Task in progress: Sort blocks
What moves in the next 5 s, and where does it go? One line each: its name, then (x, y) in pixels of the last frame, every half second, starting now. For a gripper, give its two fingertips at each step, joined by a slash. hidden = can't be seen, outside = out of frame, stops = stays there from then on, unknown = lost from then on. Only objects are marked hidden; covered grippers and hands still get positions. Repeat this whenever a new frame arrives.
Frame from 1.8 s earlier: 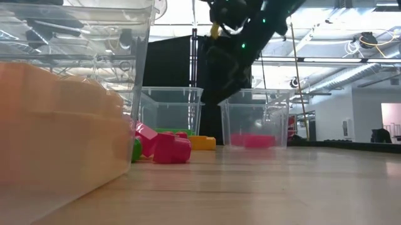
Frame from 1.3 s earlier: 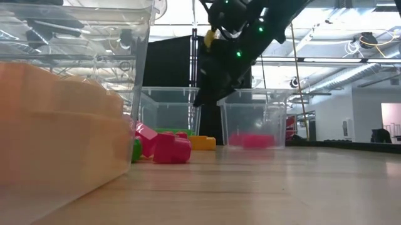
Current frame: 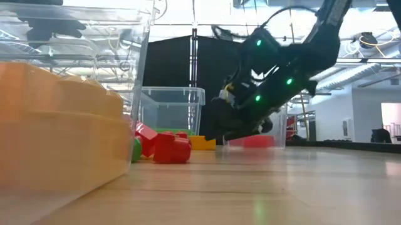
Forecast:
yellow block: (201, 143) (200, 143) (197, 142) (194, 142) (194, 142) (194, 142) (194, 142) (194, 142) (194, 142) (206, 143) (256, 147)
red block: (175, 141) (175, 141) (172, 141) (169, 141) (169, 141) (169, 141) (169, 141) (169, 141) (169, 141) (175, 141) (199, 144)
robot's left gripper: (81, 34)/(81, 34) (82, 39)/(82, 39) (83, 48)/(83, 48) (82, 48)/(82, 48) (82, 48)/(82, 48) (82, 48)/(82, 48) (87, 43)/(87, 43) (124, 79)/(124, 79) (163, 112)/(163, 112) (181, 129)/(181, 129) (245, 111)/(245, 111)
robot's right gripper: (206, 137)/(224, 138) (200, 147)/(218, 146) (196, 146)/(203, 147) (195, 147)/(195, 147) (190, 122)/(196, 125) (190, 120)/(199, 123) (192, 121)/(193, 122) (215, 2)/(215, 2) outside outside outside

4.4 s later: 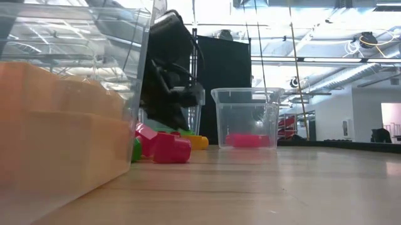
yellow block: (194, 142) (255, 147) (262, 148) (268, 149) (270, 149) (275, 150) hidden hidden hidden (7, 166) (7, 166)
red block: (169, 141) (199, 144) stops
robot's left gripper: (178, 123)/(178, 123) (231, 126)/(231, 126) (237, 29)/(237, 29) outside outside outside outside outside outside stops
robot's right gripper: outside outside outside (270, 52)/(273, 75) (253, 146)/(266, 148) (258, 161)/(264, 160) (177, 10)/(184, 20) outside outside outside/(214, 11) (202, 101)/(217, 106)

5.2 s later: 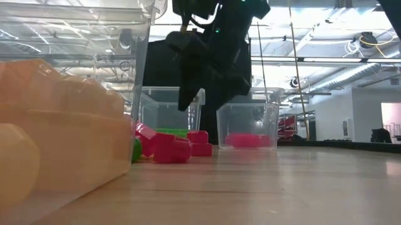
red block: (199, 144) (199, 144) (217, 121) (246, 54) (249, 70) (245, 108) (241, 139) stops
red block: (172, 149) (172, 149) (172, 149) (172, 149) (172, 149) (172, 149) (172, 149) (172, 149) (172, 149) (186, 150) (259, 155)
red block: (140, 137) (140, 137) (140, 137) (140, 137) (140, 137) (140, 137) (140, 137) (140, 137) (140, 137) (148, 137) (189, 140)
robot's left gripper: outside outside outside outside outside outside outside (68, 51)/(68, 51) (72, 94)/(72, 94) (77, 131)/(77, 131) (157, 126)/(157, 126)
robot's right gripper: (183, 110)/(204, 118) (181, 153)/(204, 155) (201, 136)/(210, 137) (237, 37)/(244, 40) (242, 73)/(250, 74) (216, 36)/(225, 50) (191, 56)/(197, 66) (190, 7)/(193, 22) outside outside outside

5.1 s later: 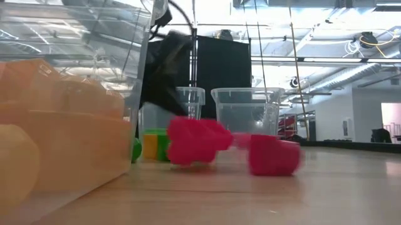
red block: (273, 156) (281, 156) (282, 156) (280, 155) (274, 150) (280, 149) (280, 149) (280, 149) (280, 145) (249, 62) (246, 47)
red block: (197, 141) (218, 155) (221, 157) (218, 157) (208, 157) stops
robot's left gripper: (182, 114)/(182, 114) (195, 12)/(195, 12) outside outside outside outside outside outside outside outside outside
robot's right gripper: outside outside (284, 57)/(261, 81) (285, 131)/(262, 139) (264, 148)/(269, 138) (270, 126)/(273, 120) (289, 120)/(252, 109) (297, 157)/(255, 147) (277, 158)/(265, 155) (239, 62)/(238, 62) (237, 44)/(237, 44)

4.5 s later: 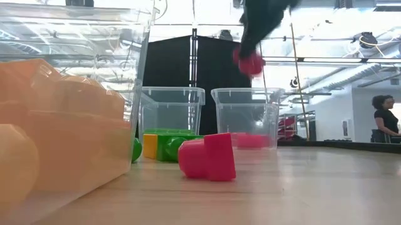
red block: (249, 62) (246, 47) (236, 101) (232, 133) stops
robot's left gripper: outside outside outside (118, 3)/(118, 3) (117, 5)/(117, 5) (114, 10)/(114, 10) (113, 11)/(113, 11) (113, 10)/(113, 10) (113, 11)/(113, 11) (110, 14)/(110, 14) (106, 13)/(106, 13)
robot's right gripper: (239, 62)/(238, 62) (237, 44)/(237, 44) (236, 62)/(239, 63) (225, 2)/(223, 26) (223, 64)/(218, 76) (205, 121)/(201, 122) (199, 136)/(196, 135) (198, 154)/(197, 152) (191, 105)/(192, 106) outside outside

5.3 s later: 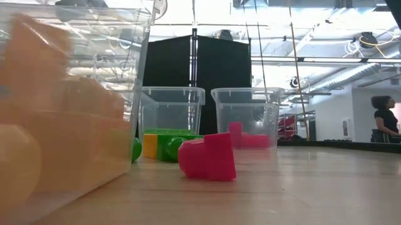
yellow block: (34, 66) (27, 93) (22, 116) (22, 116) (22, 116) (22, 116) (22, 116) (22, 116) (22, 116) hidden hidden
yellow block: hidden hidden hidden hidden hidden hidden hidden hidden (34, 63) (33, 97) (33, 106)
robot's left gripper: (104, 11)/(104, 11) (101, 16)/(101, 16) (103, 18)/(103, 18) (103, 19)/(103, 19) (99, 23)/(99, 23) (99, 23)/(99, 23) (99, 23)/(99, 23) (99, 23)/(99, 23) (99, 22)/(99, 22) (98, 24)/(98, 24) (95, 27)/(95, 27)
robot's right gripper: outside (192, 31)/(185, 44) (186, 93)/(167, 91) (180, 145)/(160, 137) (178, 153)/(170, 150) (172, 105)/(168, 104) outside outside outside outside/(218, 6) (201, 69)/(194, 81)

